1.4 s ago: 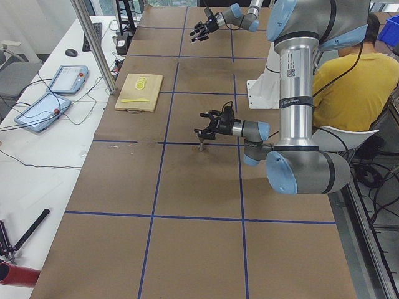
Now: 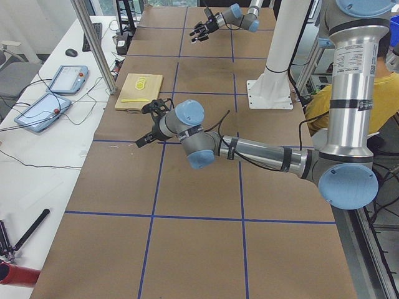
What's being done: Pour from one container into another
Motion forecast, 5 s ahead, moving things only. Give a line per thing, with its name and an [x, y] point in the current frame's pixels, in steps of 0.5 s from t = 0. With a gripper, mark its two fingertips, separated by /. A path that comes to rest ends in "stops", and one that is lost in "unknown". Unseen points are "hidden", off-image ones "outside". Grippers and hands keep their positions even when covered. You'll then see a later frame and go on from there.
small clear glass cup: [195, 39] [195, 39] [195, 39] [195, 39] [196, 38] [196, 37] [197, 38] [199, 40] [202, 45] [203, 48] [203, 50]
robot's left gripper: [139, 145]/[156, 136] [122, 180]/[141, 168] [136, 216]/[150, 197] [168, 235]/[175, 212] [178, 225]/[184, 202] [176, 222]/[183, 199] stops
robot's right gripper: [192, 41]/[190, 36] [192, 41]/[190, 37] [192, 42]/[190, 37] [192, 42]/[190, 37] [193, 42]/[191, 37] [195, 39]/[194, 36] [194, 39]/[193, 36] [197, 42]/[196, 39] [199, 48]/[199, 44] [200, 52]/[200, 48] [201, 54]/[200, 50]

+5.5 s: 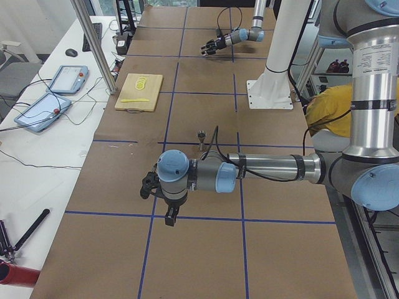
robot's right gripper: [201, 54]/[201, 50] [202, 54]/[201, 49] [203, 55]/[202, 48] [202, 53]/[201, 46] [198, 49]/[197, 42] [191, 44]/[190, 38] [190, 29]/[188, 23] [195, 9]/[193, 4] [202, 4]/outside [208, 3]/outside [211, 4]/outside

